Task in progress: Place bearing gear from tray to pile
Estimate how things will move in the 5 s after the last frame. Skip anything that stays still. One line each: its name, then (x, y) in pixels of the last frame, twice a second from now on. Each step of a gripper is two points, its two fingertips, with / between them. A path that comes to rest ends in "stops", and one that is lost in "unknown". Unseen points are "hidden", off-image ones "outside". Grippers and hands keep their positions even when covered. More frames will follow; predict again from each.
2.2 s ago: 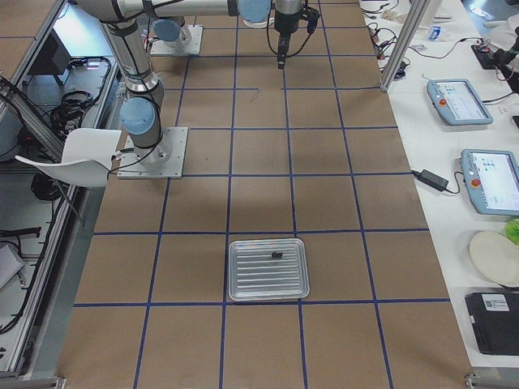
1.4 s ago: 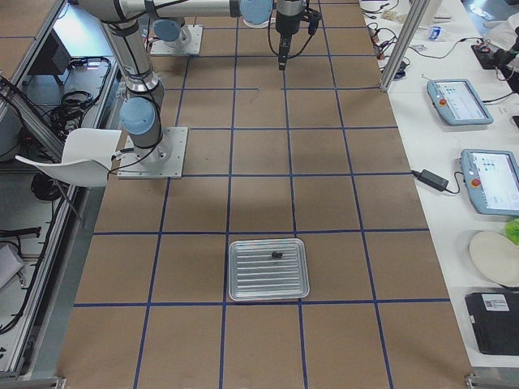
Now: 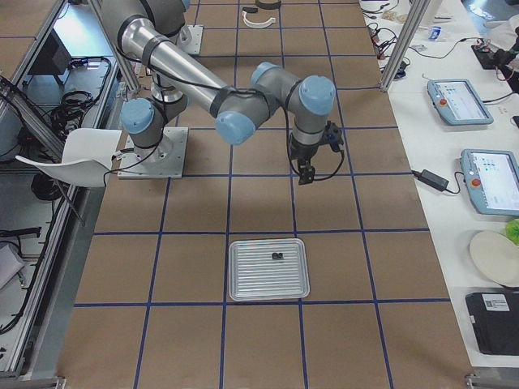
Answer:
small black bearing gear: (280, 255) (280, 255) hidden hidden hidden hidden hidden hidden (278, 267) (285, 231) (296, 178)
robot's right gripper: (294, 160)/(302, 184) (290, 217)/(294, 243) (283, 244)/(283, 270) (286, 252)/(281, 276) (281, 249)/(275, 272) (281, 250)/(276, 270) (282, 251)/(277, 268) (281, 254)/(279, 264) (282, 255)/(280, 262) (284, 252)/(283, 259) (293, 203)/(293, 209)

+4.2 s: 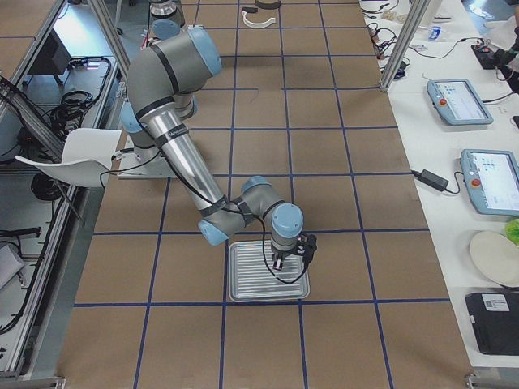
small black bearing gear: (278, 267) (289, 214) (299, 160) (300, 110) (291, 69) (285, 73) (278, 77) stops
robot's left gripper: outside outside outside outside outside outside outside outside (290, 7)/(292, 18) (292, 41)/(294, 52) (290, 63)/(291, 75)
robot's right gripper: (282, 255)/(280, 262) (288, 244)/(287, 250) (297, 172)/(297, 179) (302, 94)/(303, 99) (292, 64)/(291, 68) (284, 62)/(282, 67) (281, 66)/(278, 73) (289, 58)/(284, 72) (300, 69)/(296, 86) (306, 107)/(304, 125) (292, 168)/(293, 190)

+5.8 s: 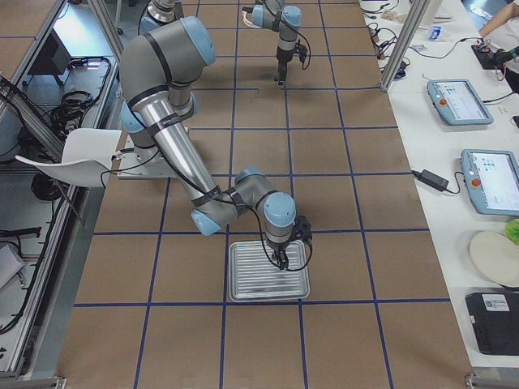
small black bearing gear: (275, 256) hidden hidden hidden hidden (281, 261) (287, 209) (295, 138) (293, 96) (283, 82) (281, 81)
robot's left gripper: (280, 71)/(280, 82) (277, 73)/(277, 82) (276, 75)/(276, 80) (278, 74)/(279, 77) (291, 40)/(291, 43) (294, 3)/(293, 6) outside outside/(271, 1) (266, 9)/(265, 11) (265, 10)/(265, 13) outside/(268, 9)
robot's right gripper: (274, 242)/(281, 265) (273, 249)/(279, 270) (273, 251)/(278, 269) (273, 254)/(277, 266) (274, 256)/(275, 263) (273, 256)/(274, 262) (290, 210)/(290, 216) (302, 125)/(301, 129) (296, 86)/(293, 90) (284, 75)/(281, 78) (294, 65)/(287, 76)

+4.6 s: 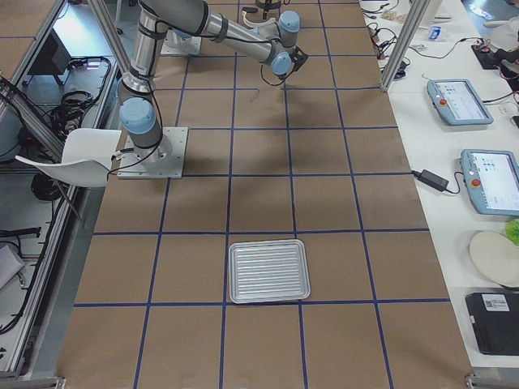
robot's left gripper: (266, 9)/(265, 13) outside/(270, 7) outside outside/(294, 6) (289, 27)/(291, 39) (284, 53)/(286, 65) (284, 65)/(286, 77) (281, 71)/(283, 82) (279, 74)/(281, 84) stops
robot's right gripper: (283, 75)/(281, 78) (298, 61)/(290, 74) (317, 41)/(308, 57) (308, 53)/(305, 68) (300, 61)/(300, 75) (305, 53)/(304, 70) (304, 54)/(301, 71) (303, 54)/(298, 71) (300, 55)/(294, 71) stops

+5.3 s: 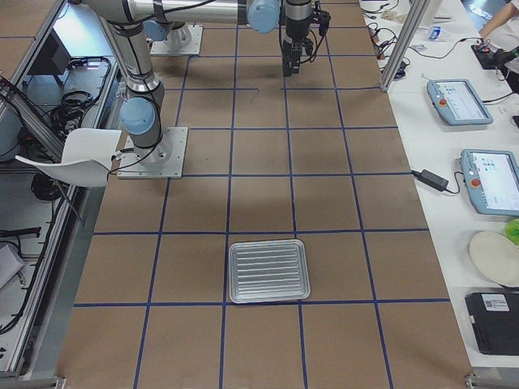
robot's left gripper: (284, 72)/(285, 76) (294, 39)/(295, 43) (293, 5)/(293, 8) outside outside (270, 5)/(269, 8) (267, 9)/(266, 12) (266, 9)/(265, 12) (266, 9)/(265, 12) (267, 6)/(265, 11) outside/(273, 1)

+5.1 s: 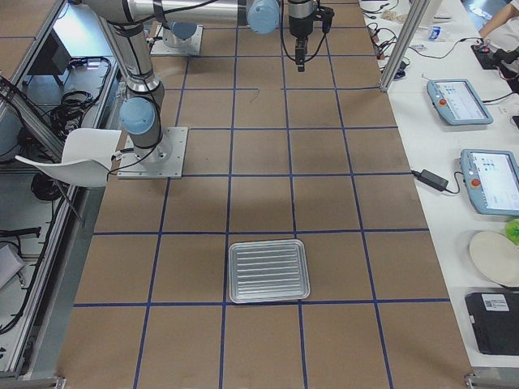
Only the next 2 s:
robot's left gripper: outside outside outside outside/(277, 0) outside

